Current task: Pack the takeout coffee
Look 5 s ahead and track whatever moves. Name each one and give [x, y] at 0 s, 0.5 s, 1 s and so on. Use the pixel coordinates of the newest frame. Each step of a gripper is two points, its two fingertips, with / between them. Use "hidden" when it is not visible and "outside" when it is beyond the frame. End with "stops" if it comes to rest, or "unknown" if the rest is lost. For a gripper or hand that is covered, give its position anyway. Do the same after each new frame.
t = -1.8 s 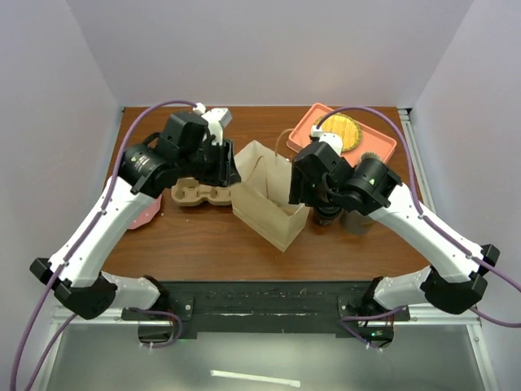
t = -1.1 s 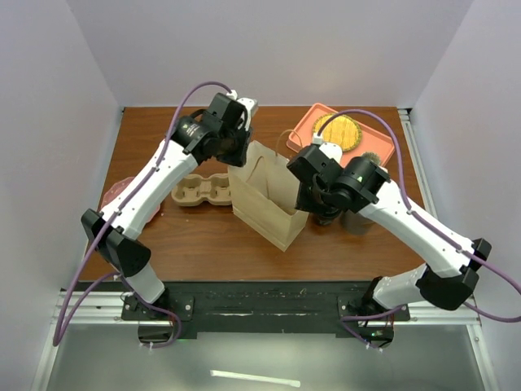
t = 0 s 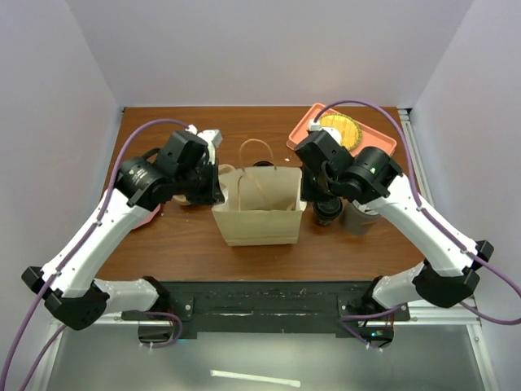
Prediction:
paper bag with handles: [259, 205] [258, 204] [261, 202] [264, 201] [266, 200] [266, 200] [263, 205] [259, 213] [255, 225] [257, 221] [252, 218]
robot's left gripper: [224, 199]/[224, 199] [221, 208]/[221, 208] [227, 198]/[227, 198] [232, 186]/[232, 186] [218, 187]/[229, 187] [219, 175]/[236, 176] [234, 177]/[234, 177] [221, 191]/[221, 191] [219, 196]/[219, 196] [221, 196]/[221, 196] [210, 202]/[212, 202]
robot's right gripper: [304, 194]/[304, 194] [306, 203]/[306, 203] [308, 197]/[308, 197] [298, 189]/[298, 189] [291, 183]/[308, 183] [306, 164]/[326, 164] [308, 174]/[328, 171] [320, 165]/[340, 162] [310, 163]/[331, 161] [315, 164]/[335, 165] [314, 186]/[338, 184]

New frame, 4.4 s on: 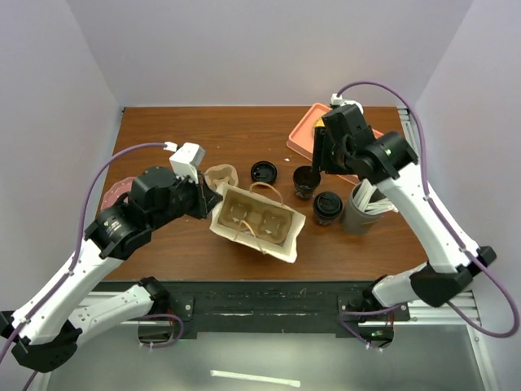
paper bag with handles: [257, 222] [253, 218] [251, 215] [255, 212] stops
lidded black coffee cup: [326, 209] [326, 209] [326, 209] [326, 209] [326, 209] [326, 209] [327, 200] [323, 167] [300, 154] [273, 174] [262, 182]
robot's left gripper: [221, 196]/[221, 196] [212, 201]/[212, 201] [214, 202]/[216, 202] [212, 189]/[215, 190] [204, 178]/[221, 180] [200, 175]/[222, 178] [196, 178]/[218, 179] [197, 181]/[218, 182] [205, 183]/[220, 184] stops
robot's right gripper: [314, 164]/[334, 165] [314, 186]/[336, 185] [318, 195]/[341, 192] [318, 201]/[340, 197] [317, 204]/[340, 200] [317, 206]/[339, 201] [318, 204]/[338, 200] [320, 163]/[343, 159] [288, 160]/[309, 148] [269, 186]/[288, 168] [264, 185]/[283, 167]

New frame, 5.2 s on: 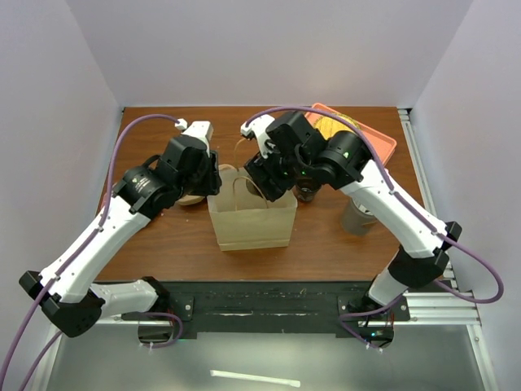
paper bag with handles: [253, 209] [252, 213] [257, 214] [257, 218] [254, 223] [248, 224] [251, 230] [260, 232] [260, 226] stops
lidded black coffee cup: [261, 182] [260, 213] [257, 218] hidden hidden hidden hidden hidden hidden hidden hidden
robot's left gripper: [207, 181]/[220, 182] [207, 181]/[218, 181] [223, 187]/[223, 187] [224, 192]/[224, 192] [220, 188]/[220, 188] [212, 198]/[220, 202] [219, 207]/[219, 207] [222, 210]/[222, 210] [223, 204]/[224, 205] [225, 206]/[225, 206] [226, 207]/[226, 207]
robot's right gripper: [263, 189]/[281, 170] [263, 222]/[277, 200] [259, 223]/[273, 199] [255, 223]/[268, 198] [257, 232]/[267, 208] [260, 238]/[268, 214] [265, 239]/[274, 216] [269, 241]/[277, 217] [272, 236]/[281, 214] [277, 229]/[288, 209] [277, 229]/[288, 208]

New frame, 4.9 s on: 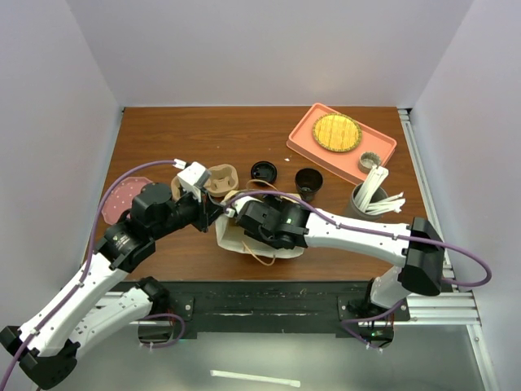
paper bag with handles: [261, 224] [262, 220] [262, 218] [262, 217] [262, 217] [263, 218] [263, 217] [264, 214] [267, 214] [269, 214] [271, 213]
robot's left gripper: [226, 207]/[226, 207] [226, 208]/[227, 209] [211, 204]/[223, 211] [214, 205]/[222, 209] [224, 206]/[224, 206] [222, 205]/[222, 205] [221, 209]/[221, 209] [221, 207]/[221, 207] [225, 209]/[232, 217] [230, 215]/[230, 215] [232, 217]/[232, 217]
robot's right gripper: [277, 229]/[287, 209] [276, 227]/[289, 208] [274, 226]/[287, 207] [274, 225]/[286, 205] [277, 226]/[285, 204] [278, 226]/[283, 203] [278, 220]/[283, 198] [287, 218]/[292, 197] stops

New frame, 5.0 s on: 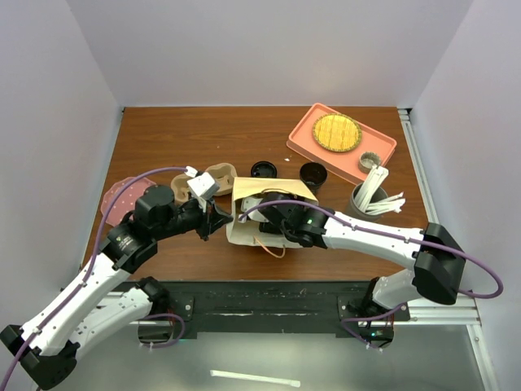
robot's left gripper: [232, 217]/[232, 217] [233, 217]/[233, 217] [234, 216]/[234, 216] [234, 216]/[234, 216] [234, 216]/[234, 216] [234, 215]/[234, 215] [237, 209]/[237, 209] [240, 204]/[240, 204] [243, 201]/[243, 201] stops

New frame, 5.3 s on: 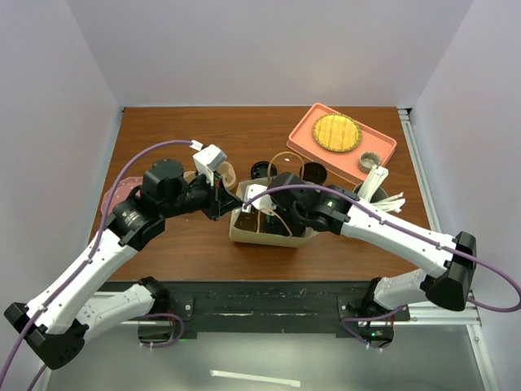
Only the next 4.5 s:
paper bag with handles: [274, 211] [275, 213] [276, 216] [274, 220] stops
cardboard cup carrier: [269, 222] [271, 225] [273, 228] [272, 233] [271, 236] stops
robot's left gripper: [242, 202]/[242, 202] [240, 203]/[240, 203] [240, 198]/[241, 199] [239, 194]/[243, 196] [236, 181]/[246, 186] [220, 166]/[245, 180] [209, 161]/[235, 172] [202, 165]/[230, 174] [200, 165]/[227, 174] [204, 164]/[231, 172]
robot's right gripper: [286, 224]/[292, 194] [279, 217]/[287, 187] [275, 209]/[285, 179] [276, 199]/[292, 171] [267, 200]/[284, 172] [262, 184]/[285, 167] [337, 159]/[363, 160] [359, 182]/[379, 185] [375, 203]/[390, 208] [387, 201]/[401, 205]

